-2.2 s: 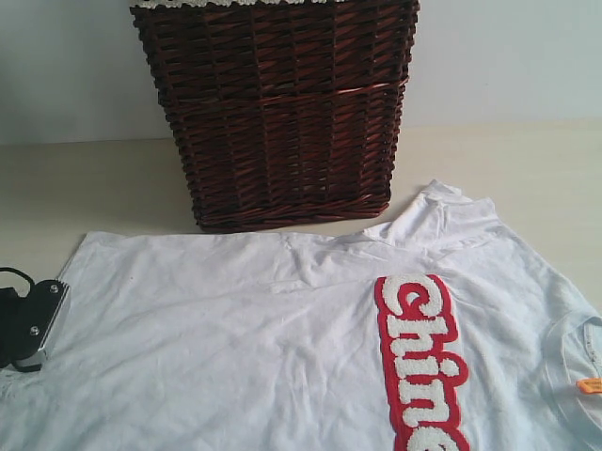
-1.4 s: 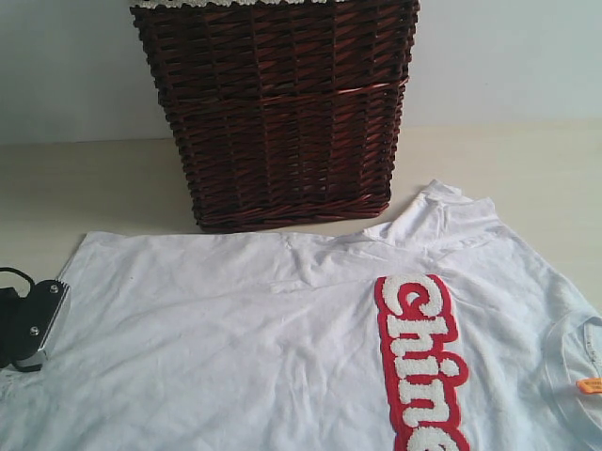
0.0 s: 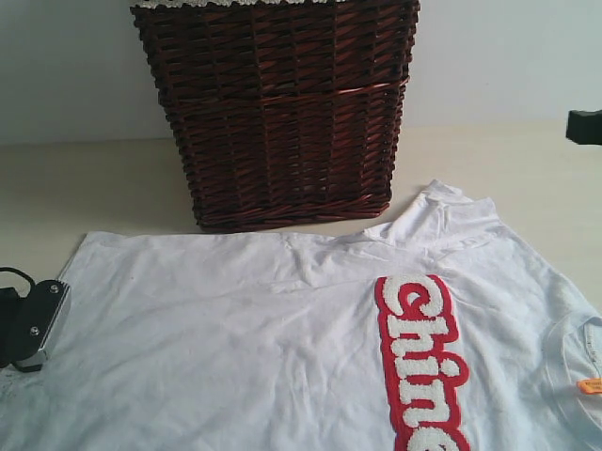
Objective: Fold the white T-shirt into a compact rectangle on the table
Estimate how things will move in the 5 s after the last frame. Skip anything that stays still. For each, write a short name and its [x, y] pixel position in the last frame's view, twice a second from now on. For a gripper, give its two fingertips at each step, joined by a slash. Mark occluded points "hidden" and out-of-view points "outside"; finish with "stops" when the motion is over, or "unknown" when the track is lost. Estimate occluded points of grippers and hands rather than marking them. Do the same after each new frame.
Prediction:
robot's right gripper: outside [506, 196]/[510, 194] [555, 266]/[554, 263] outside/[579, 341] [594, 412]/[553, 325] [597, 435]/[565, 346] [581, 399]/[578, 389] stops

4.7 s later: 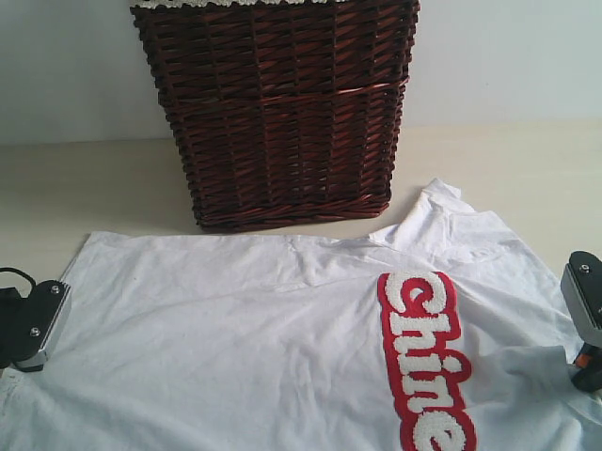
robot's left gripper: [36, 370]/outside [36, 370]/outside [36, 370]/outside [36, 370]/outside [36, 370]/outside [36, 368]/outside [40, 358]/[7, 449] [40, 355]/[8, 447] [40, 355]/[8, 447] [28, 392]/[26, 399] [28, 391]/[26, 399]

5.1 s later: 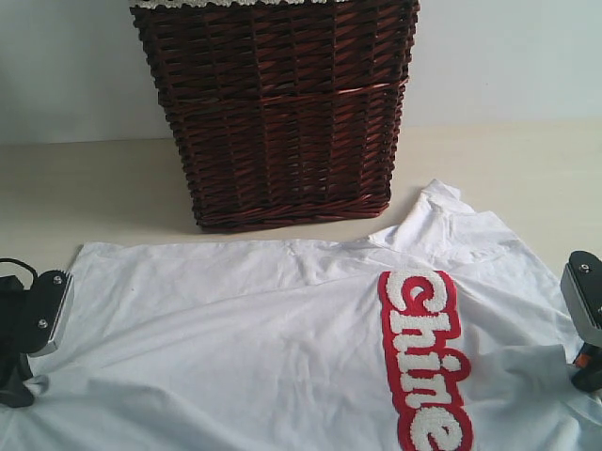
white T-shirt with red lettering: [316, 350] [316, 350] [316, 350] [316, 350] [315, 350] [331, 172] [338, 181] [405, 261] [487, 347] [570, 432] [499, 428]
robot's left gripper: [28, 391]/[26, 399] [29, 391]/[26, 398] [29, 391]/[26, 398] [29, 391]/[26, 398] [30, 383]/[29, 391] outside outside stops
robot's right gripper: [579, 396]/[578, 391] [579, 396]/[578, 391] [578, 395]/[577, 390] [578, 395]/[576, 390] [578, 394]/[576, 389] outside outside stops

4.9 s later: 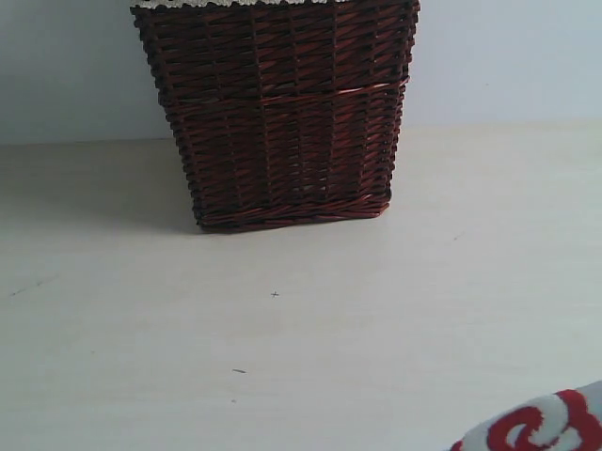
white T-shirt with red lettering: [541, 428] [329, 432] [306, 418] [306, 368] [333, 362] [338, 358] stops
robot's left gripper: outside outside outside outside outside outside/[10, 253] outside outside outside outside outside

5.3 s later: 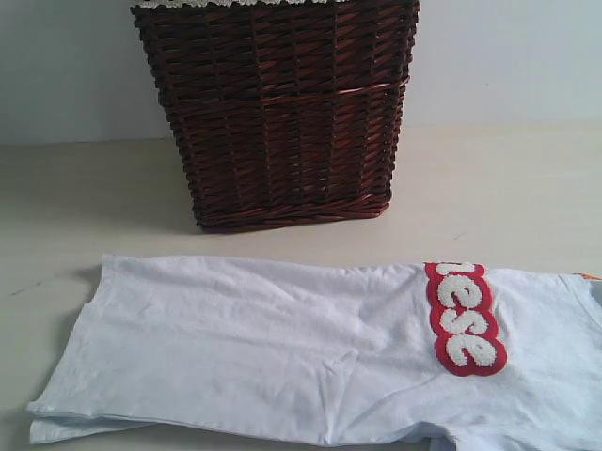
white T-shirt with red lettering: [334, 357] [341, 353] [364, 339] [374, 329] [374, 329] [374, 329] [374, 329] [374, 329] [374, 328] [369, 325] [359, 319]
robot's right gripper: outside [561, 321]/[561, 321] [539, 283]/[540, 283] [540, 198]/[561, 182] outside/[556, 438] outside outside outside outside [572, 397]/[572, 393] [570, 372]/[571, 368]

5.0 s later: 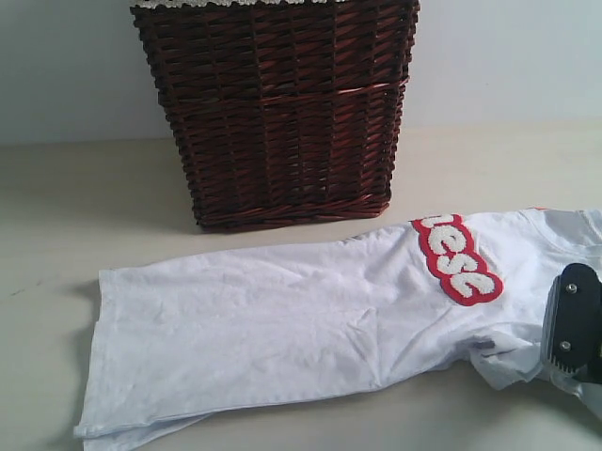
white T-shirt with red lettering: [359, 319] [344, 314] [328, 310] [325, 310] [325, 310] [315, 333] [308, 348] [315, 329] [317, 328] [308, 339] [299, 350]
robot's right gripper: [570, 372]/[571, 368] [560, 248]/[562, 245] [532, 223]/[535, 220] [513, 232]/[547, 199] [501, 291]/[517, 260] [493, 336]/[493, 335] [502, 360]/[498, 337] [498, 312]/[511, 289] [498, 273]/[518, 254] [488, 310]/[488, 309] [465, 298]/[485, 268]

